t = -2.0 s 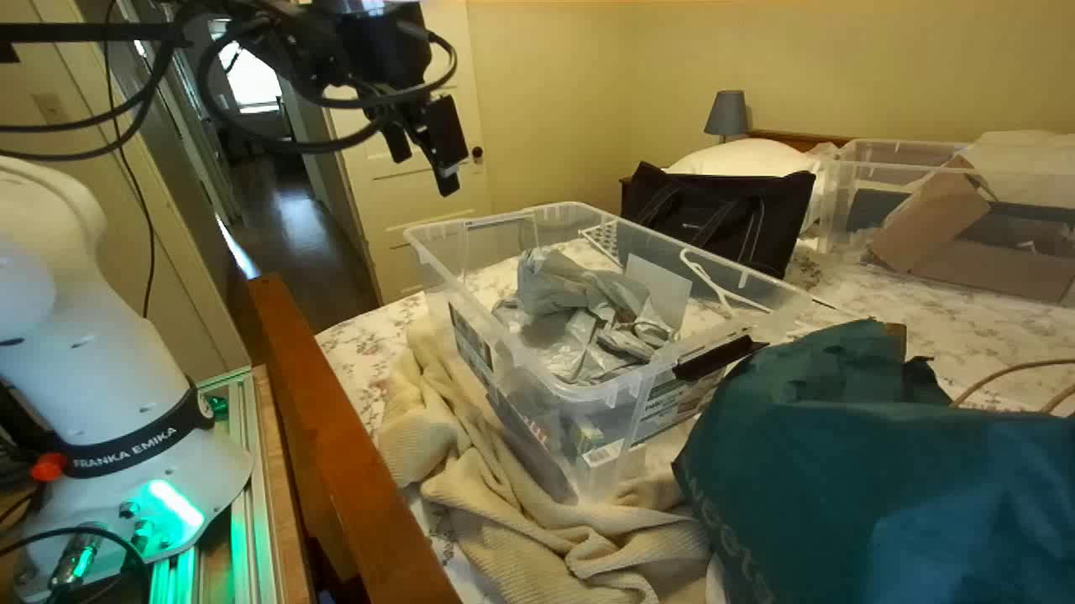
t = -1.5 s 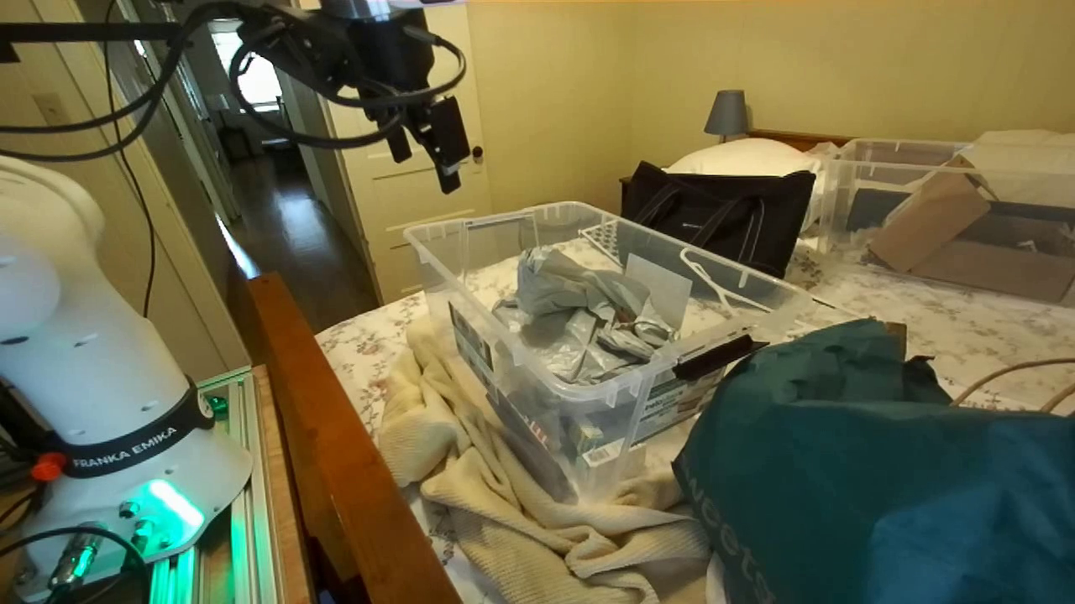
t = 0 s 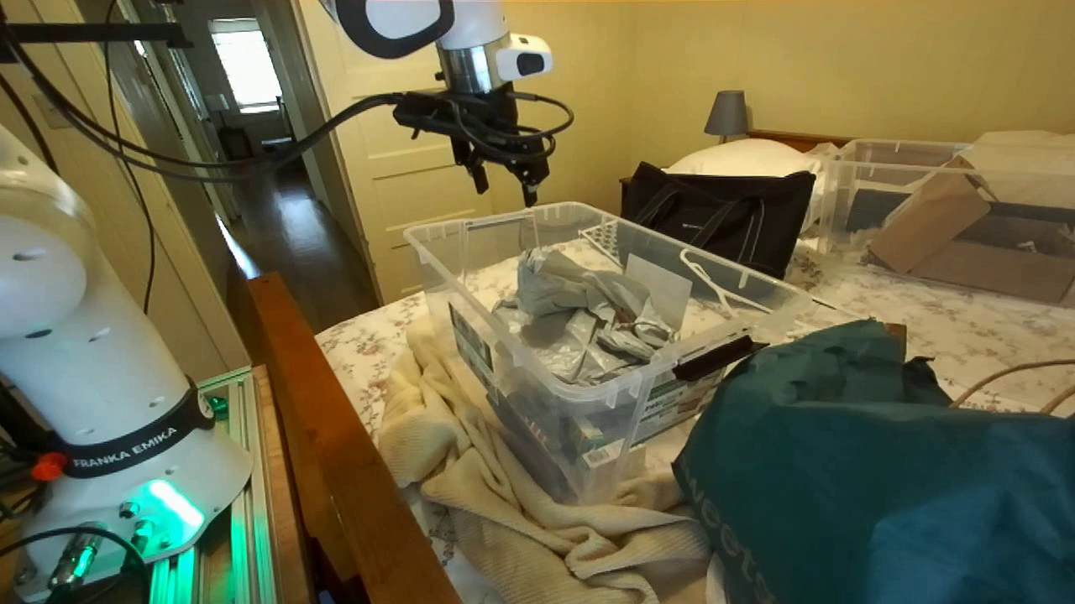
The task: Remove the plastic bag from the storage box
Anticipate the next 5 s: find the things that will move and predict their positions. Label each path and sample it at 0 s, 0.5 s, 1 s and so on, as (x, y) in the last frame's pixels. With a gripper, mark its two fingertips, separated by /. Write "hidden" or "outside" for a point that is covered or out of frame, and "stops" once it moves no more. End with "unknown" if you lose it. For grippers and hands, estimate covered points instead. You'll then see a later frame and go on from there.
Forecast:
gray plastic bag: (581, 329) (581, 329) (581, 329) (581, 329) (581, 329) (581, 329) (580, 329) (578, 328) (576, 323) (574, 315) (570, 306)
gripper: (531, 204)/(486, 192) (549, 219)/(504, 212) (568, 246)/(522, 244) (574, 259)/(526, 260) (573, 262)/(529, 263) (561, 265)/(541, 266) (539, 268)/(538, 268) (522, 261)/(520, 261) (510, 238)/(509, 237) (514, 215)/(513, 214) (521, 183)/(519, 183)

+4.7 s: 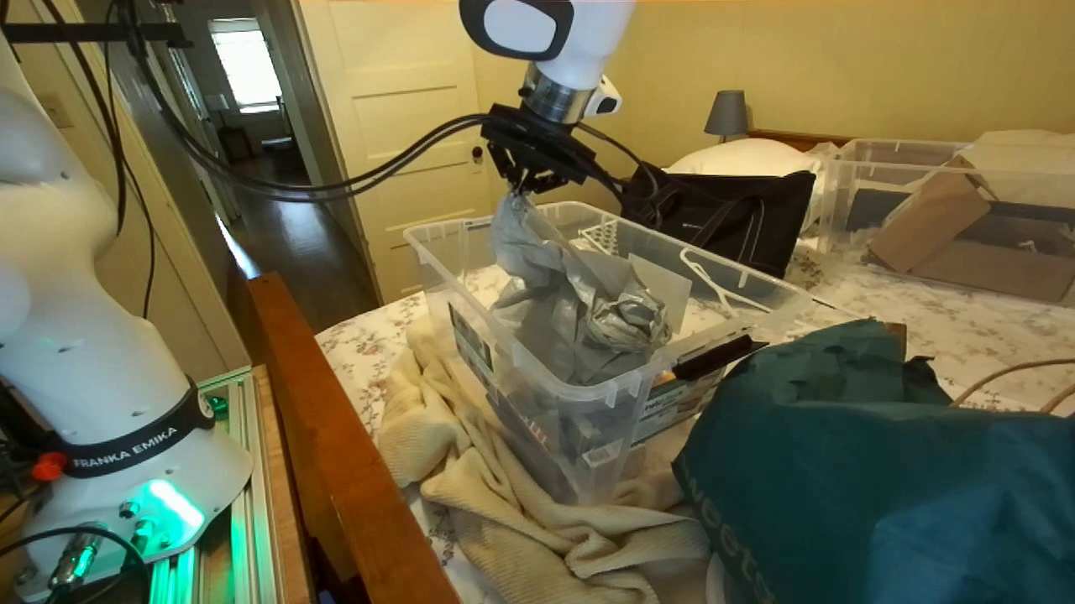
gray plastic bag: (573, 312) (569, 303) (565, 295) (553, 281) (556, 272) (563, 262) (565, 259) (570, 251) (579, 232) (588, 213) (593, 199)
gripper: (515, 205)/(514, 204) (523, 173)/(522, 172) (536, 147)/(534, 147) (538, 120)/(537, 119) (551, 106)/(550, 106) (557, 93)/(556, 92) (556, 97)/(555, 96) (573, 90)/(572, 90) (591, 69)/(589, 69) (597, 30)/(595, 30) outside

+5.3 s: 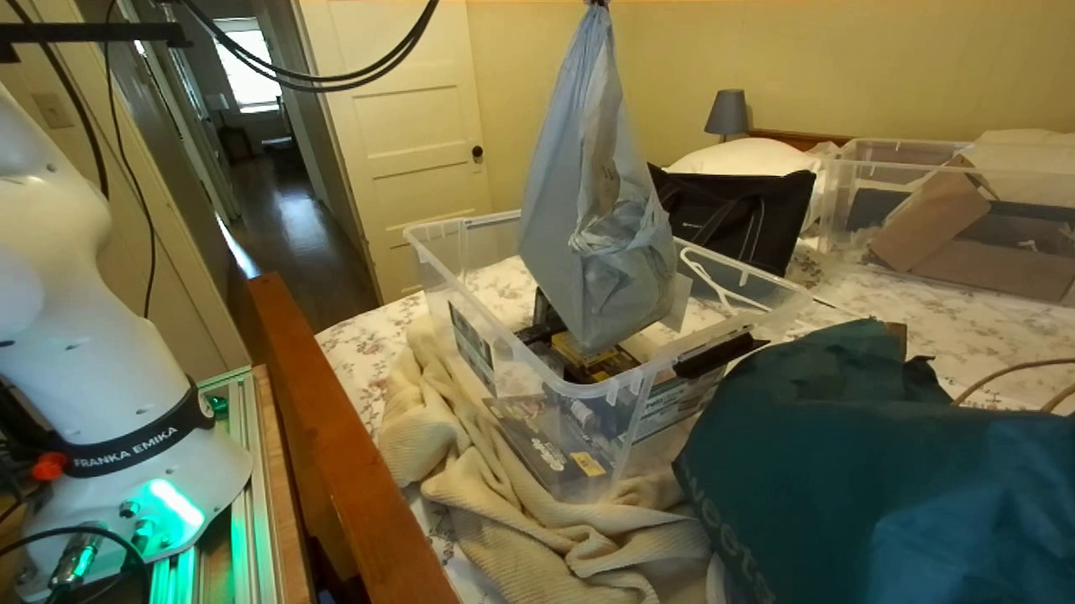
gray plastic bag: (596, 208) (593, 211) (593, 211) (593, 210) (593, 210) (594, 210) (595, 228) (604, 230) (632, 183) (684, 128) (733, 104)
gripper: (605, 21)/(603, 21) (605, 21)/(603, 22) (605, 21)/(603, 22) (605, 21)/(603, 22) (605, 21)/(603, 22) (605, 21)/(603, 22) (602, 49)/(601, 49) (615, 53)/(614, 54) outside outside outside

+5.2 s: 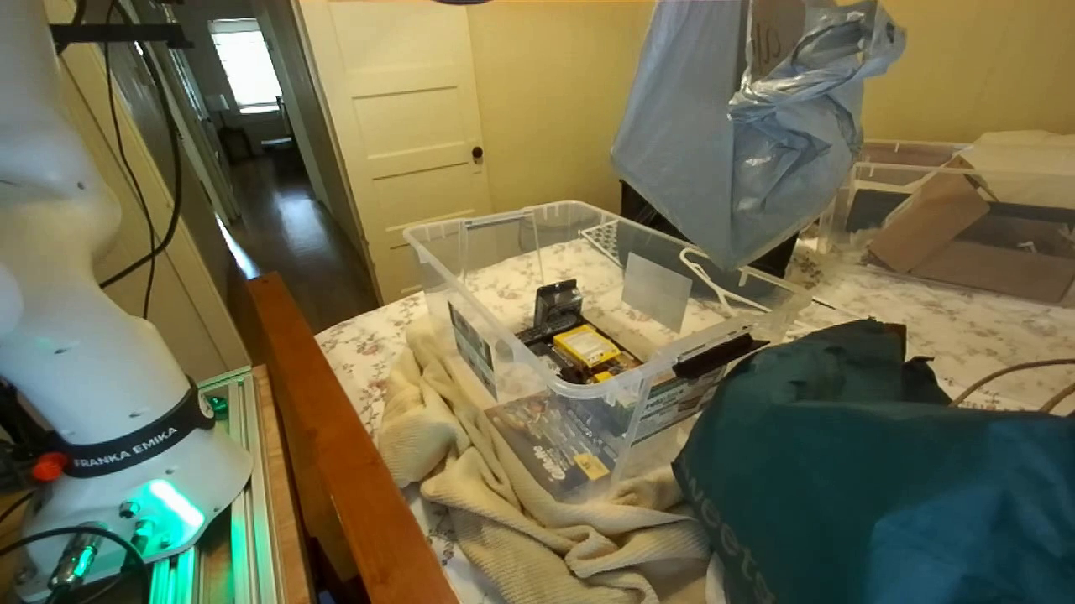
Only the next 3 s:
gray plastic bag: (749, 102) (784, 116) (798, 104) (807, 113) (817, 184) (809, 220) (799, 249)

